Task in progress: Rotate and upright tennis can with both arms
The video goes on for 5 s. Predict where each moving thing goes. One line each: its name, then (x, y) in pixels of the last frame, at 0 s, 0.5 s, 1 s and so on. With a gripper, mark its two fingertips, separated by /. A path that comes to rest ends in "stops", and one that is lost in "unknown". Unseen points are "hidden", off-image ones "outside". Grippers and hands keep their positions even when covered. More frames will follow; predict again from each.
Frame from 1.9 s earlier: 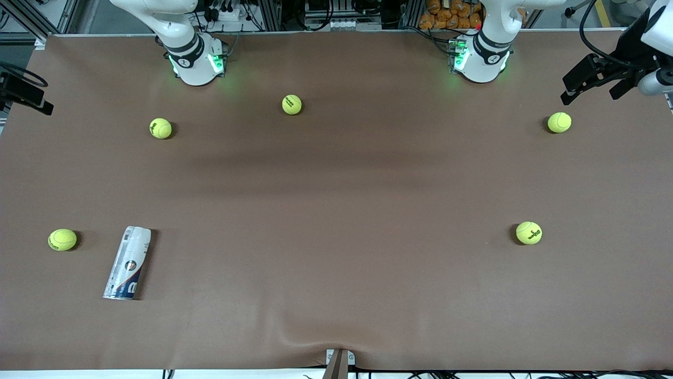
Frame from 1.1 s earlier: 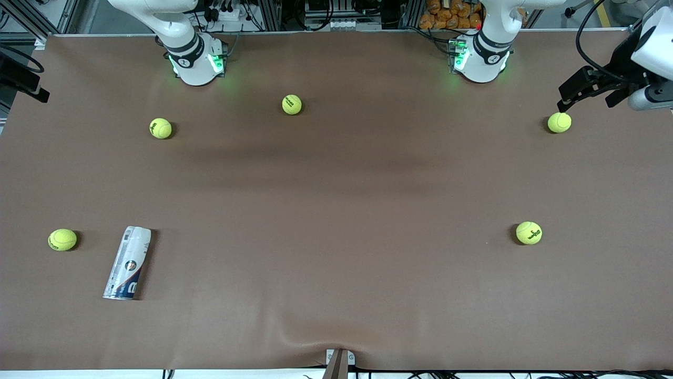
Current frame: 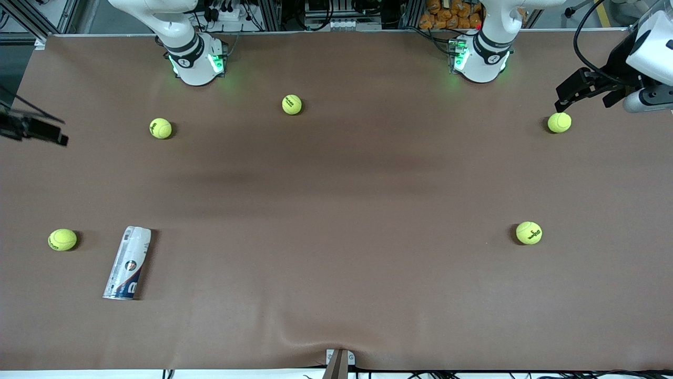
white and blue tennis ball can: (127, 263) (127, 263) (127, 263) (127, 263) (127, 263) (127, 264) (126, 265) (126, 275) (172, 281) (246, 268) (279, 245)
robot's right gripper: (24, 137)/(66, 142) (53, 177)/(91, 181) (73, 207)/(107, 211) (92, 244)/(123, 246) (110, 257)/(138, 259) (117, 255)/(144, 257) (122, 259)/(140, 257) (111, 268)/(132, 262) (158, 287)/(175, 270) (231, 279)/(237, 256) (291, 251)/(287, 232)

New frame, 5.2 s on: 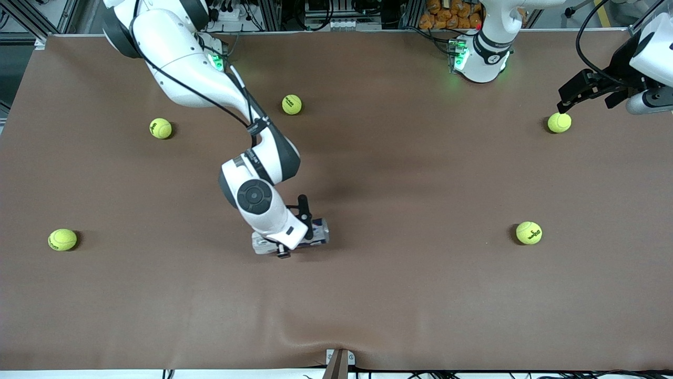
robot's left gripper: (561, 110)/(605, 105) (561, 110)/(605, 105) (569, 110)/(613, 105) (571, 110)/(615, 105) (569, 111)/(613, 106) (548, 124)/(591, 121) (488, 165)/(525, 164) (456, 187)/(488, 186) (431, 197)/(460, 195) (396, 209)/(419, 200) (375, 216)/(390, 201)
robot's right gripper: (286, 249)/(283, 230) (286, 246)/(284, 227) (288, 249)/(285, 227) (288, 252)/(284, 225) (288, 248)/(285, 220) (288, 232)/(285, 202) (228, 250)/(235, 217) (150, 249)/(165, 214) (67, 225)/(94, 191) (27, 166)/(67, 141) outside/(33, 85)

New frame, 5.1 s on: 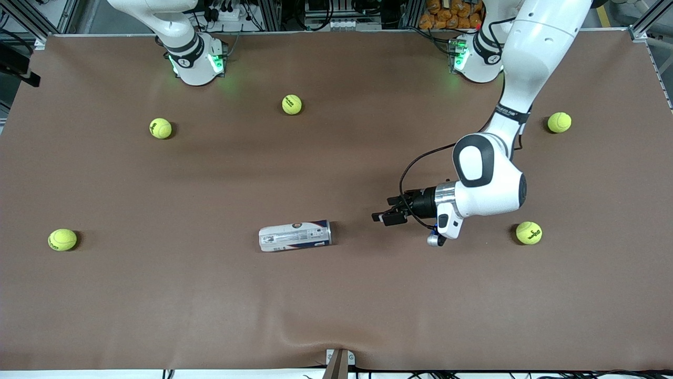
white and blue tennis ball can: (296, 236) (296, 236) (296, 236) (296, 236) (296, 236) (299, 238) (311, 244) (323, 250) (398, 225) (479, 196) (514, 186)
robot's left gripper: (373, 218)/(387, 202) (356, 220)/(365, 207) (347, 227)/(354, 217) (332, 229)/(340, 221) (326, 232)/(334, 225) (317, 233)/(325, 227) (313, 233)/(316, 231) (330, 245)/(331, 245) (389, 229)/(390, 229) (495, 194)/(496, 194) (526, 173)/(528, 173)
robot's right gripper: outside/(39, 83) (6, 83)/(50, 89) (9, 120)/(54, 121) (15, 133)/(59, 134) (22, 143)/(65, 144) (40, 132)/(83, 130) (44, 126)/(86, 123) (44, 125)/(85, 123) (42, 123)/(83, 121) (43, 123)/(84, 121) (29, 126)/(74, 126)

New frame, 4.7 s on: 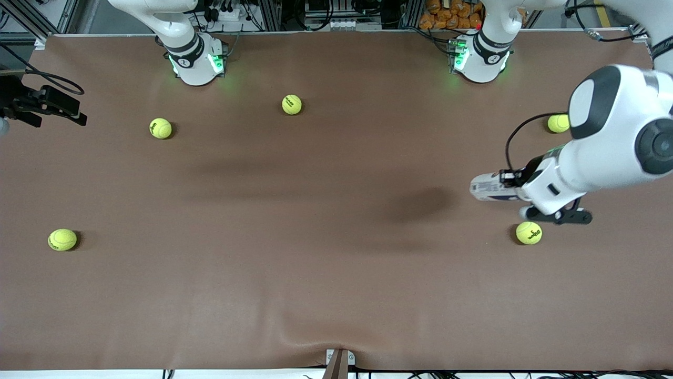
white and blue tennis ball can: (507, 186) (518, 185) (515, 191) (513, 196) (520, 198) stops
robot's left gripper: (507, 184)/(508, 184) (522, 178)/(523, 178) (513, 188)/(515, 188) (511, 193)/(512, 193) (501, 192)/(522, 193) (517, 186)/(554, 188) (561, 164)/(607, 165) (585, 133)/(636, 135) (580, 126)/(629, 130) (570, 123)/(617, 124) (556, 122)/(601, 120)
robot's right gripper: (42, 123)/(84, 121) (25, 124)/(70, 126) stops

